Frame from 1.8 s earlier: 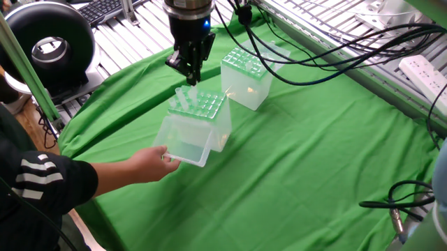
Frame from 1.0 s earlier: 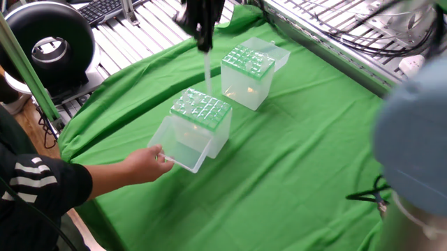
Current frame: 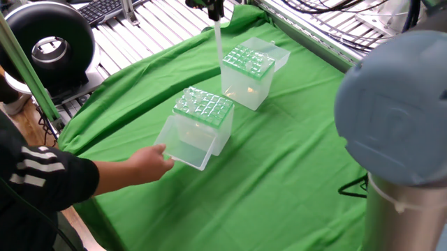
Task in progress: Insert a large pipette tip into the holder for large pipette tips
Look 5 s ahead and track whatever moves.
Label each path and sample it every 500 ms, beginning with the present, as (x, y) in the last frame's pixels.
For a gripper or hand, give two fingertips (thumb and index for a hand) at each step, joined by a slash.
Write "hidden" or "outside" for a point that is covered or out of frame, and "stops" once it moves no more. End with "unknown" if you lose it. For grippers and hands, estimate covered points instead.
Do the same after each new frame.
translucent tip box with green rack and open lid: (196, 128) (196, 128) (196, 128) (198, 127) (212, 121) (223, 119) stops
large clear pipette tip: (219, 50) (227, 37) (231, 17) (235, 14) (243, 15) (248, 25) (249, 34) (251, 38) stops
large clear pipette tip: (193, 120) (193, 120) (193, 120) (194, 119) (207, 118) (216, 119) stops
large clear pipette tip: (192, 112) (192, 112) (192, 112) (193, 112) (202, 114) (209, 116) stops
human hand: (165, 146)/(174, 162) (154, 155)/(162, 163) (138, 200)/(140, 212) (158, 163)/(169, 177) (193, 150)/(205, 160) (214, 153)/(225, 160) (211, 155)/(222, 163) (187, 168)/(198, 177) (186, 146)/(195, 152) (207, 93)/(213, 98) (184, 111)/(192, 116)
gripper: (217, 20)/(217, 20) (225, 8)/(225, 8) outside outside outside outside (251, 8)/(251, 8) (253, 13)/(253, 12) stops

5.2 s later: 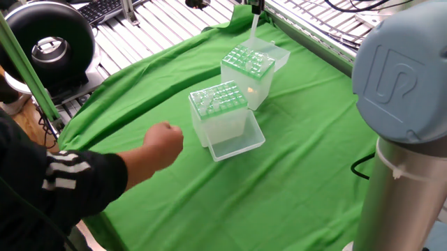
large clear pipette tip: (252, 38) (253, 40) (253, 41) (253, 43) (251, 49) (248, 75) stops
human hand: (170, 125)/(180, 131) (231, 61)/(234, 58) (249, 49)/(250, 43) (254, 50)/(255, 43) (193, 138)/(198, 143) (106, 223)/(112, 234) outside outside outside outside outside
gripper: (257, 13)/(257, 13) (259, 14)/(259, 14) (260, 14)/(260, 14) (259, 17)/(259, 17) (252, 24)/(258, 17) (249, 24)/(255, 18) (244, 24)/(250, 18) (248, 22)/(253, 17) (263, 12)/(268, 6) (274, 7)/(276, 3) (271, 10)/(275, 4)

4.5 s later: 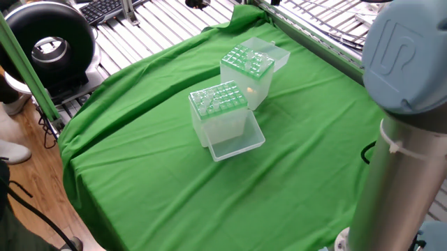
human hand: outside outside outside outside outside outside (67, 238)/(76, 246) (93, 228)/(101, 233) (118, 202)/(127, 205) (172, 174)/(183, 182) (214, 154)/(225, 168)
gripper: (273, 7)/(277, 1) (272, 10)/(275, 3) (256, 21)/(261, 14) (230, 38)/(237, 32) (212, 49)/(219, 40) (201, 64)/(208, 56) (201, 70)/(209, 61) (208, 76)/(216, 67) (217, 87)/(224, 78) (217, 96)/(224, 87) (222, 102)/(229, 94)

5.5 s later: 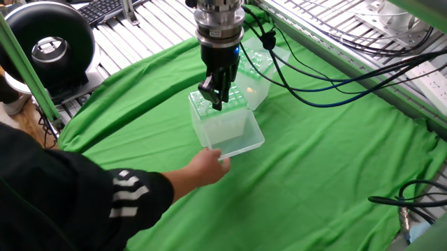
large clear pipette tip: (218, 121) (218, 122) (218, 123) (219, 124) (218, 120) (218, 117) (217, 112) (213, 103) (221, 79) (228, 61) (230, 52)
gripper: (217, 109)/(224, 100) (217, 111)/(224, 102) (216, 112)/(222, 106) (220, 110)/(222, 108) (223, 104)/(223, 103) (226, 96)/(227, 96) (217, 89)/(217, 89) (215, 79)/(215, 79) (224, 48)/(224, 48) (228, 29)/(229, 29) (231, 21)/(231, 21)

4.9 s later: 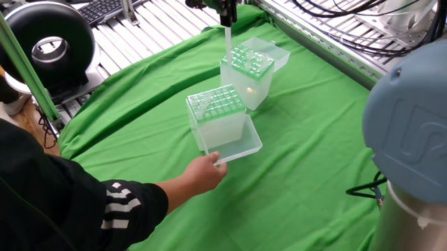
translucent tip box with green rack and open lid: (221, 123) (221, 123) (221, 123) (221, 123) (221, 123) (221, 123) (221, 123) (221, 123) (203, 114) (199, 108) (197, 109)
large clear pipette tip: (229, 55) (233, 41) (235, 32) (233, 33) (234, 36) (236, 40) (235, 44) (233, 50) (236, 70) stops
large clear pipette tip: (207, 121) (207, 121) (207, 121) (207, 121) (207, 121) (207, 121) (207, 121) (207, 121) (197, 105) (199, 97) (198, 98)
human hand: (218, 154)/(226, 165) (218, 155)/(225, 166) (219, 155)/(226, 166) (221, 155)/(230, 165) (222, 154)/(230, 165) (222, 154)/(230, 165) (222, 154)/(230, 165) (214, 155)/(226, 165) (182, 141)/(198, 152) (175, 122)/(187, 142) (172, 128)/(190, 146)
gripper: (229, 25)/(229, 25) (234, 11)/(234, 11) (235, 4)/(236, 4) (233, 5)/(234, 5) (234, 7)/(234, 6) (237, 13)/(237, 13) (237, 17)/(237, 17) (234, 24)/(237, 18) (233, 28)/(237, 22) (218, 38)/(223, 32) (205, 44)/(212, 37)

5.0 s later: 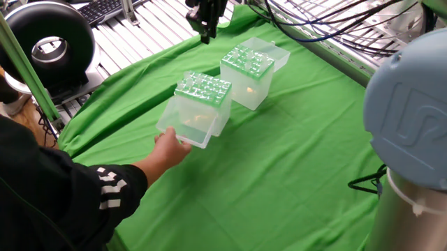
translucent tip box with green rack and open lid: (197, 109) (200, 110) (202, 110) (202, 110) (201, 110) (200, 109) (197, 98) (199, 98) (203, 103) (208, 109) (213, 115)
large clear pipette tip: (198, 98) (199, 99) (199, 100) (199, 100) (198, 100) (198, 100) (196, 89) (198, 89) (201, 91) (206, 86) (211, 81)
human hand: (172, 128)/(190, 146) (185, 132)/(200, 146) (194, 134)/(207, 146) (194, 134)/(207, 146) (193, 134)/(206, 146) (192, 133)/(205, 145) (189, 123)/(203, 134) (191, 122)/(205, 134) (194, 128)/(209, 140) (197, 133)/(211, 146) (200, 138)/(213, 152)
gripper: (205, 44)/(212, 37) (209, 37)/(215, 32) (213, 35)/(218, 28) (216, 34)/(222, 26) (210, 40)/(215, 31) (194, 56)/(200, 47) (187, 64)/(194, 56) (197, 73)/(203, 64) (197, 75)/(203, 67) (200, 73)/(202, 70) (205, 65)/(205, 64)

